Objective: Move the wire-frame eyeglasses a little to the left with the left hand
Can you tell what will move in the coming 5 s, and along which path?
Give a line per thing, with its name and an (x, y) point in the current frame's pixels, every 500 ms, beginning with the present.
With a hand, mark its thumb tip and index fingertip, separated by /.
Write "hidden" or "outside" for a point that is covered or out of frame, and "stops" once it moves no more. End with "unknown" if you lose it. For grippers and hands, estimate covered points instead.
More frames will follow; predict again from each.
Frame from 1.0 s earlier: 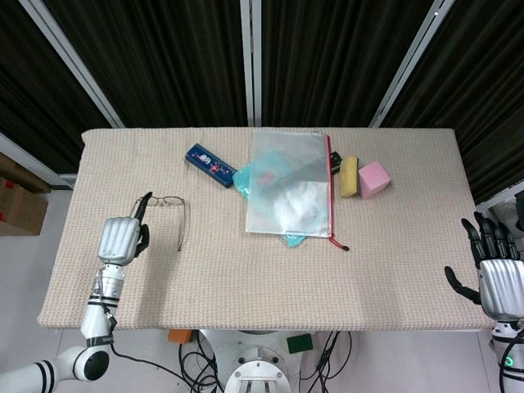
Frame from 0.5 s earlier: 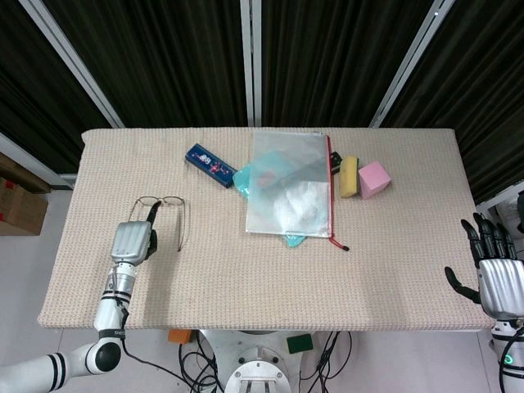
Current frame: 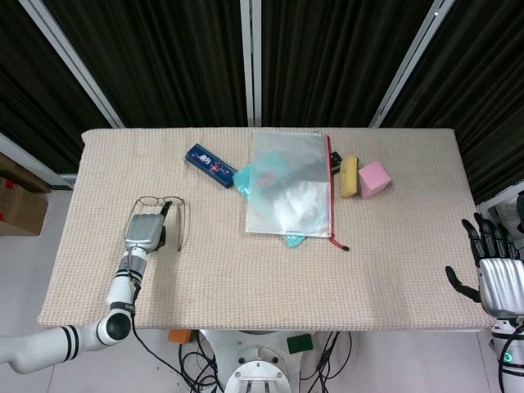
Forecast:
wire-frame eyeglasses: (158, 215) (146, 207) (139, 198) (137, 194) (137, 194) (141, 194) (145, 195) stops
left robot hand: (162, 227)/(170, 201) (153, 219)/(159, 197) (149, 213)/(153, 196) (128, 222)/(134, 208) (93, 221)/(93, 200) (101, 208)/(98, 183) (131, 209)/(130, 185) (128, 202)/(126, 174) (142, 192)/(143, 159) (169, 198)/(173, 168) (156, 201)/(156, 173)

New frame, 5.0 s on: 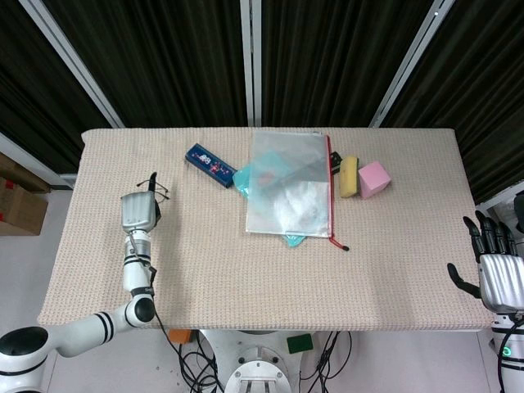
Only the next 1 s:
left robot hand: (156, 201)/(156, 173) (138, 210)/(137, 185) (137, 210)/(135, 187)

